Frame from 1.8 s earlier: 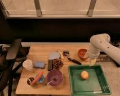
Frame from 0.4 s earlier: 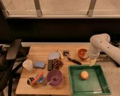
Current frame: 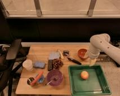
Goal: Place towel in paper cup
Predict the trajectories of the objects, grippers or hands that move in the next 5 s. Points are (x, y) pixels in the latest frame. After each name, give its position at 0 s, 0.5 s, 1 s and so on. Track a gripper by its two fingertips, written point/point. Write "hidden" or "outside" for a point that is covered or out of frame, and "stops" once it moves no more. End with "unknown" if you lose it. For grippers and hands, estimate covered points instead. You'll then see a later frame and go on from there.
robot's right gripper: (90, 66)/(85, 58) (90, 66)/(84, 57) (80, 62)/(75, 54) (71, 60)/(66, 52) (71, 60)/(66, 52) (66, 58)/(60, 51) (59, 55)/(52, 48) (54, 56)/(47, 50) (54, 57)/(47, 52) (54, 59)/(47, 54) (54, 61)/(48, 56)

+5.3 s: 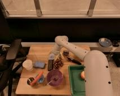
light blue towel: (53, 56) (53, 56) (53, 56) (52, 56) (50, 54) (43, 52) (41, 52) (40, 52) (34, 55) (28, 58) (24, 61)
robot's right gripper: (55, 61)/(48, 56) (56, 61)/(50, 55) (53, 59)/(51, 58) (52, 58)/(52, 58) (50, 54)/(50, 53) (42, 51)/(42, 51) (40, 51)/(40, 50) (40, 51)/(39, 50) (33, 51)/(32, 50) (28, 55)/(27, 55) (23, 58)/(22, 58)

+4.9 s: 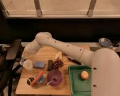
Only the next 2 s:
light blue towel: (24, 60) (24, 62) (24, 63) (25, 63) (29, 64)
robot's right gripper: (24, 58)/(23, 57) (24, 61)/(21, 60) (29, 63)/(19, 58) (32, 63)/(20, 57) (34, 62)/(23, 56)

